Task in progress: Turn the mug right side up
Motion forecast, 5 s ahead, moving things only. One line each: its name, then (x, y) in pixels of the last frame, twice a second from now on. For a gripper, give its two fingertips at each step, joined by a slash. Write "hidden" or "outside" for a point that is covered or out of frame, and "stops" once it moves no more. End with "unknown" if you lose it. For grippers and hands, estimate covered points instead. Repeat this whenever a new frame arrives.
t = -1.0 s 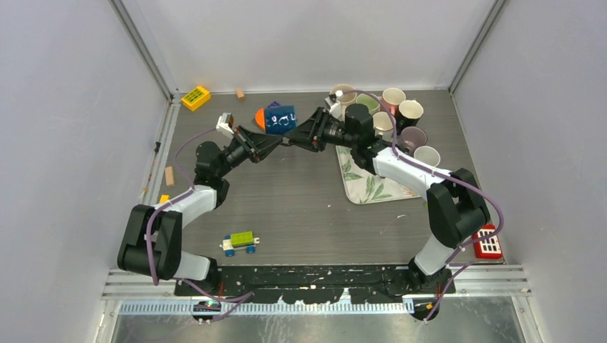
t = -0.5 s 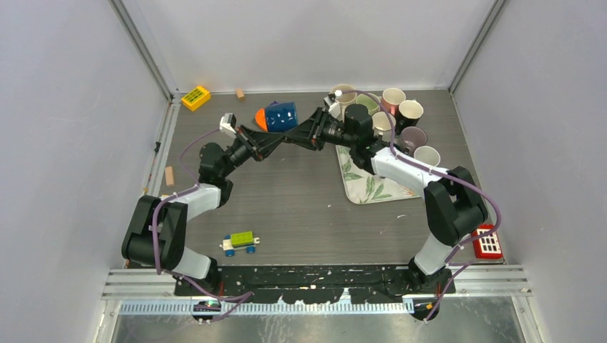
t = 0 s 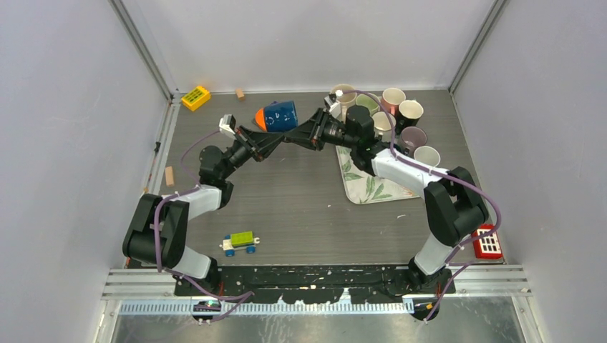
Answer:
dark blue mug: (280, 117) (289, 127) (301, 141) (314, 152) (336, 162) (359, 174) stops
robot's left gripper: (284, 135)/(283, 134) (293, 147)/(291, 140) (298, 163)/(298, 150) (287, 172)/(296, 160) (278, 181)/(292, 171) (277, 181)/(291, 172) (274, 182)/(289, 173) (273, 183)/(289, 175) (275, 184)/(290, 176) (269, 170)/(288, 166) (252, 153)/(275, 151)
robot's right gripper: (285, 136)/(286, 138) (291, 146)/(293, 148) (304, 158)/(308, 160) (314, 163)/(318, 165) (337, 174)/(342, 174) (360, 186)/(365, 187) (362, 190)/(367, 190) (360, 189)/(365, 190) (353, 188)/(372, 190) (352, 164)/(380, 169) (342, 140)/(369, 144)

